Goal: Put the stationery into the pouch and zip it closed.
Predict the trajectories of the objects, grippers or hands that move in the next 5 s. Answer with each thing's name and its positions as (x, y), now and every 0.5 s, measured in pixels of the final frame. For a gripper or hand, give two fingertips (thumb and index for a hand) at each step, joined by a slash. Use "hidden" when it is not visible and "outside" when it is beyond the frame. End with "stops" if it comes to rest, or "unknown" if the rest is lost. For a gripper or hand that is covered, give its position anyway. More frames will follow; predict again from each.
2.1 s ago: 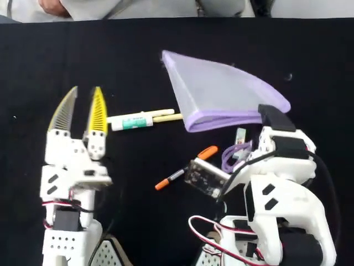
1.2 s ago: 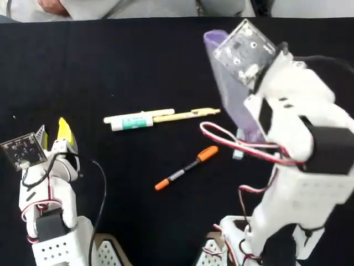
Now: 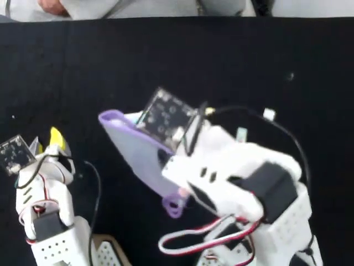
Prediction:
purple mesh zip pouch: (147, 154) (143, 171) (153, 161) (162, 154) (170, 140) (218, 117) (237, 118) (241, 118) stops
orange and black marker: hidden (186, 168) (186, 167) hidden (172, 145) stops
left gripper: (38, 136)/(53, 127) (38, 136)/(53, 127) (38, 136)/(53, 127) (38, 136)/(54, 127) (38, 136)/(54, 127) (42, 135)/(57, 126) (62, 132)/(90, 125) (78, 120)/(103, 115) (93, 112)/(112, 112) (113, 114)/(127, 124) (129, 116)/(138, 134)
right gripper: (159, 150)/(166, 146) (158, 179)/(163, 173) (169, 172)/(174, 167) (178, 164)/(184, 159) (188, 154)/(194, 149) (234, 136)/(240, 132) (254, 134)/(260, 130) (257, 133)/(263, 130) stops

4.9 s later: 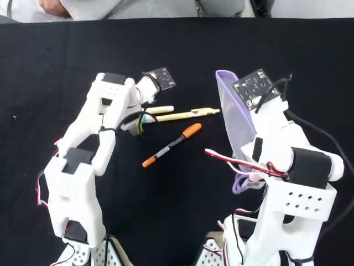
purple mesh zip pouch: (242, 120) (242, 120) (242, 120) (234, 121) (216, 123) (201, 123) (191, 125) stops
green and white glue stick: (135, 121) (137, 122) (134, 109) (122, 65) (114, 34) (117, 47) (126, 60) (136, 70) (139, 73) (145, 63) (151, 60)
left gripper: (128, 115)/(138, 134) (131, 117)/(138, 134) (131, 105)/(136, 120) (118, 67)/(128, 74) (105, 39)/(124, 40) (108, 46)/(132, 45) (118, 59)/(144, 56) (129, 71)/(153, 67) (133, 74)/(154, 68) (138, 64)/(159, 58) (144, 60)/(166, 56)
right gripper: (257, 136)/(263, 132) (257, 136)/(263, 132) (257, 136)/(263, 132) (247, 136)/(254, 133) (229, 138)/(235, 134) (216, 138)/(223, 135) (208, 140)/(214, 136) (204, 141)/(210, 137) stops
human hand: (59, 7)/(70, 16) (59, 7)/(70, 16) (59, 7)/(70, 16) (59, 7)/(69, 16) (59, 7)/(69, 16) (58, 7)/(69, 16) (58, 6)/(68, 15) (57, 5)/(67, 14) (58, 1)/(69, 7) outside outside

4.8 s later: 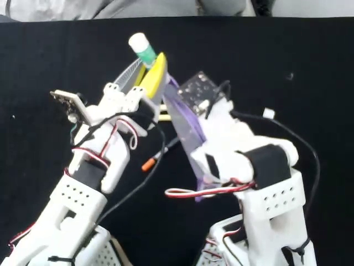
purple mesh zip pouch: (189, 125) (189, 126) (188, 127) (188, 127) (187, 127) (186, 127) (189, 126) (197, 123) stops
green and white glue stick: (148, 57) (154, 64) (160, 71) (163, 78) (160, 85) (162, 90) hidden (186, 102) stops
cream and white pen: (139, 112) hidden hidden hidden hidden hidden hidden (139, 112) (139, 112) (141, 111) (138, 101)
left gripper: (142, 58)/(162, 53) (147, 64)/(171, 61) (151, 70)/(179, 69) (153, 74)/(185, 75) (146, 72)/(178, 73) (149, 72)/(175, 75) (129, 70)/(154, 69) (69, 63)/(93, 54) (105, 105)/(123, 106) (113, 106)/(125, 117) (118, 103)/(126, 113)
right gripper: (204, 141)/(210, 137) (204, 141)/(210, 137) (204, 141)/(210, 137) (204, 141)/(210, 137) (204, 141)/(210, 137) (204, 141)/(210, 137) (207, 140)/(213, 136) (215, 138)/(221, 134) stops

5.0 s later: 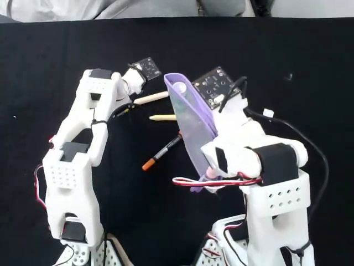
green and white glue stick: (187, 103) (187, 103) (187, 103) (187, 103) (187, 103) (187, 103) (187, 104) (187, 104) (187, 104) (181, 108) (179, 108)
cream and white pen: (138, 101) (137, 101) (134, 101) (133, 99) (128, 83) (114, 32) (113, 29) (112, 25) (132, 40) (141, 44) (178, 66)
left gripper: (118, 103)/(126, 113) (120, 104)/(128, 114) (119, 104)/(126, 114) (118, 102)/(125, 112) (113, 91)/(120, 99) (100, 56)/(109, 60) (105, 45)/(117, 46) (110, 34)/(124, 32) (138, 62)/(153, 60) (152, 73)/(166, 73) (177, 90)/(188, 98)

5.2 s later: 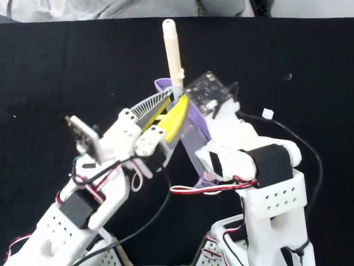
purple mesh zip pouch: (190, 125) (192, 125) (192, 127) (192, 127) (192, 127) (192, 127) (192, 127) (192, 127) (192, 127) (205, 117) (221, 100)
green and white glue stick: (179, 108) (180, 108) hidden hidden hidden hidden hidden hidden hidden (202, 121) (217, 112)
cream and white pen: (174, 65) (148, 55) (157, 56) (169, 59) (173, 60) (175, 61) (176, 62) (176, 86) hidden (205, 110) (218, 87)
left gripper: (173, 88)/(185, 95) (152, 77)/(166, 78) (160, 76)/(173, 77) (168, 77)/(181, 79) (170, 76)/(183, 79) (171, 74)/(184, 78) (172, 74)/(186, 77) (170, 76)/(188, 90) (173, 74)/(189, 89) (61, 54)/(79, 42) (78, 72)/(93, 62)
right gripper: (209, 141)/(215, 137) (209, 141)/(215, 137) (209, 141)/(215, 137) (209, 141)/(215, 137) (209, 141)/(215, 137) (209, 141)/(215, 137) (209, 141)/(215, 137) (209, 141)/(215, 137) (209, 141)/(215, 137) (221, 129)/(228, 125) (228, 112)/(235, 111)

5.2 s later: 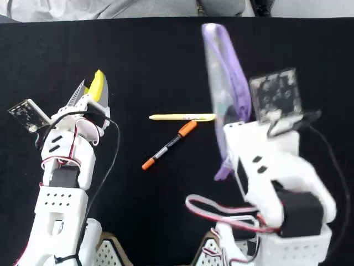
purple mesh zip pouch: (228, 93) (234, 100) (218, 108) (183, 123) (173, 125) (177, 125) (179, 127) (180, 131) (180, 134) (179, 137) (179, 139)
green and white glue stick: (222, 109) (232, 122) (219, 131) (196, 142) hidden hidden hidden (189, 156) (188, 156) stops
cream and white pen: (223, 78) (229, 82) (211, 91) (173, 111) (165, 117) (170, 119) (172, 121) (173, 125) (173, 128) (172, 131) (171, 134)
left gripper: (85, 80)/(99, 70) (85, 80)/(99, 70) (87, 72)/(102, 62) (102, 61)/(119, 52) (106, 60)/(124, 51) (54, 49)/(73, 38) (53, 54)/(72, 42) (87, 68)/(106, 58) (112, 77)/(130, 69) (136, 84)/(153, 79) (151, 89)/(168, 86)
right gripper: (231, 106)/(238, 105) (240, 120)/(248, 118) (226, 134)/(235, 130) (195, 149)/(204, 140) (183, 151)/(192, 142) (186, 141)/(194, 135) (190, 142)/(198, 137) (196, 151)/(204, 146) (197, 154)/(204, 149) (196, 156)/(203, 150) (195, 157)/(202, 151)

